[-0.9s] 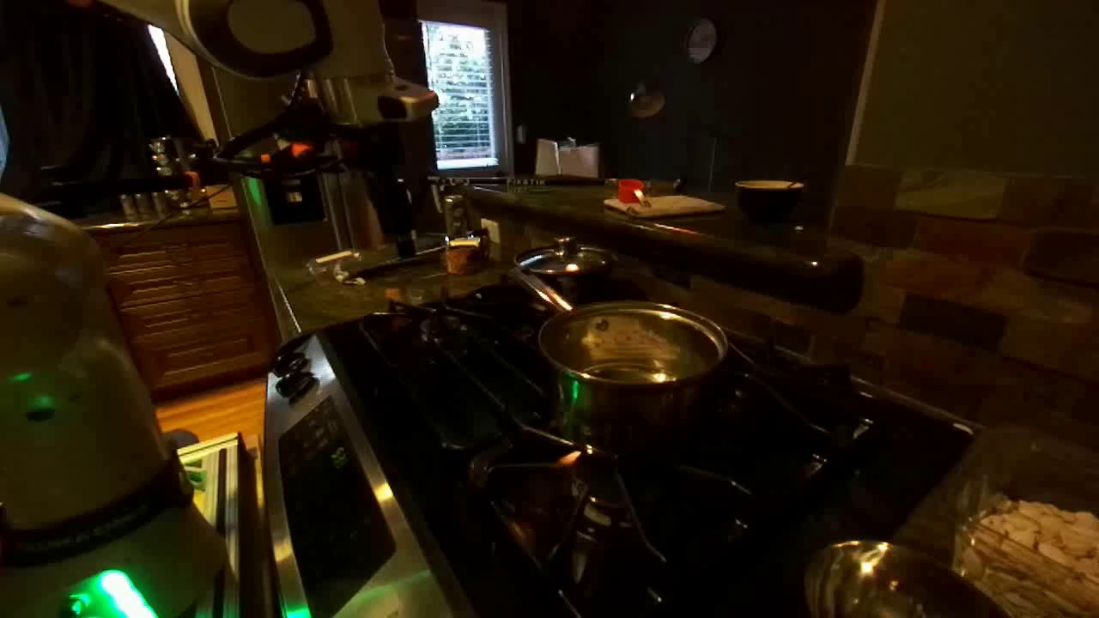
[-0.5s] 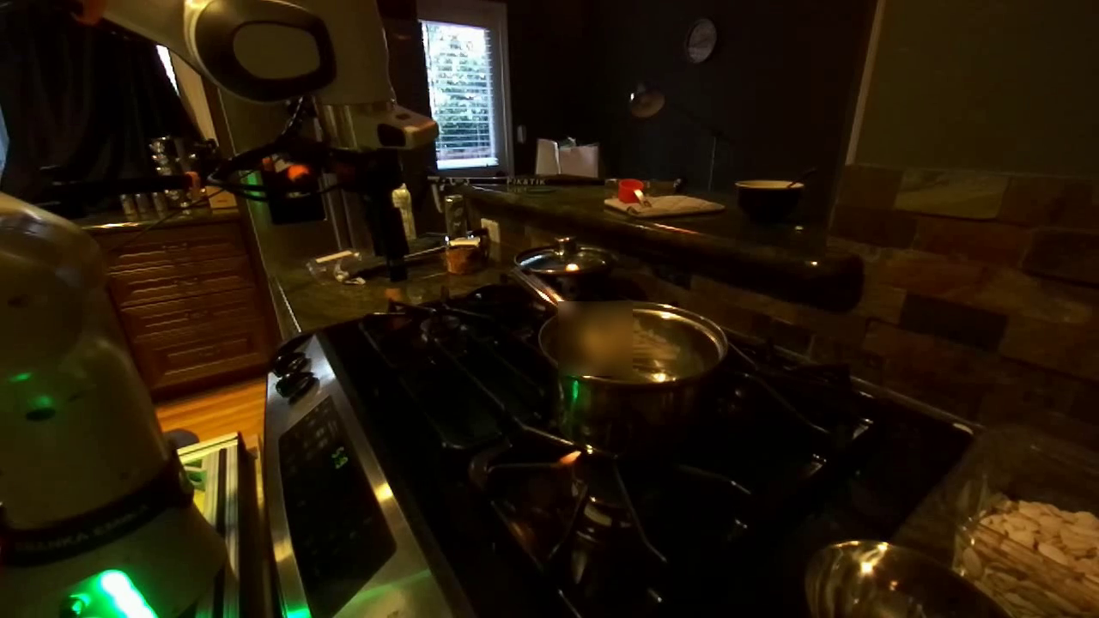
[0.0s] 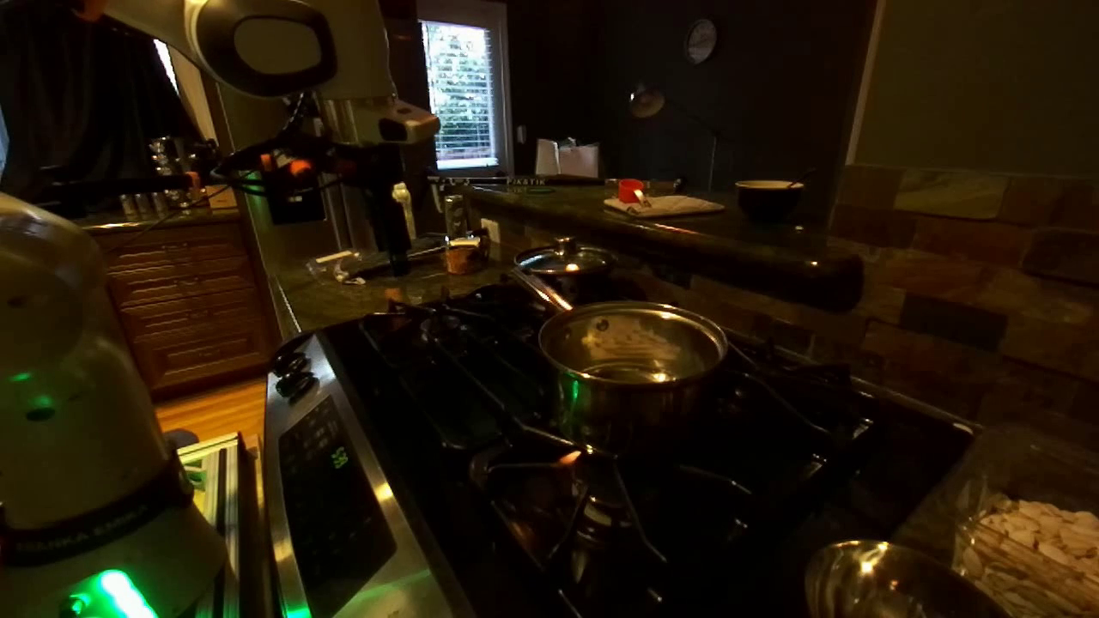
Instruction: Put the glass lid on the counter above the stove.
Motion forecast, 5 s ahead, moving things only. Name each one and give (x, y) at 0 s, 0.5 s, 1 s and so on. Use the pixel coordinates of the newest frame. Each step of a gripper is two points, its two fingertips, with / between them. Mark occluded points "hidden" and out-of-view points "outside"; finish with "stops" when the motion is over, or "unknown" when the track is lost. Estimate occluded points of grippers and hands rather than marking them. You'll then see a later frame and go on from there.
glass lid with metal knob: (565, 258) (565, 258) (565, 258) (565, 258) (565, 258) (565, 258) (565, 258) (564, 258) (563, 258) (555, 235) (550, 205)
gripper: (403, 275)/(387, 253) (434, 235)/(411, 222) (484, 192)/(454, 189) (527, 183)/(494, 184) (556, 198)/(521, 200) (585, 210)/(550, 212) (588, 234)/(553, 234) (580, 249)/(559, 248) (576, 248)/(558, 248) (558, 223)/(541, 223) (555, 197)/(537, 198)

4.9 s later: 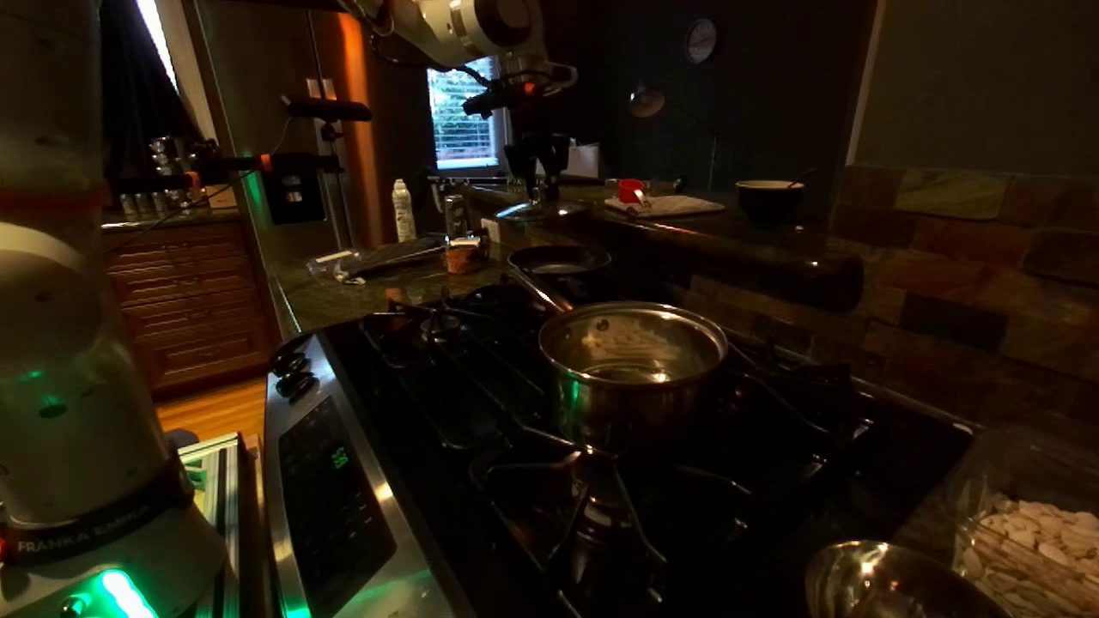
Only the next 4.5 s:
glass lid with metal knob: (546, 208) (572, 186) (598, 165) (645, 171) (657, 188) (670, 199) (677, 202) stops
gripper: (555, 196)/(537, 198) (564, 192)/(546, 194) (609, 151)/(591, 155) (657, 159)/(638, 163) (670, 183)/(652, 185) (680, 187)/(663, 188) (683, 194)/(666, 195) (688, 193)/(669, 194) (696, 186)/(663, 188) (667, 172)/(634, 175)

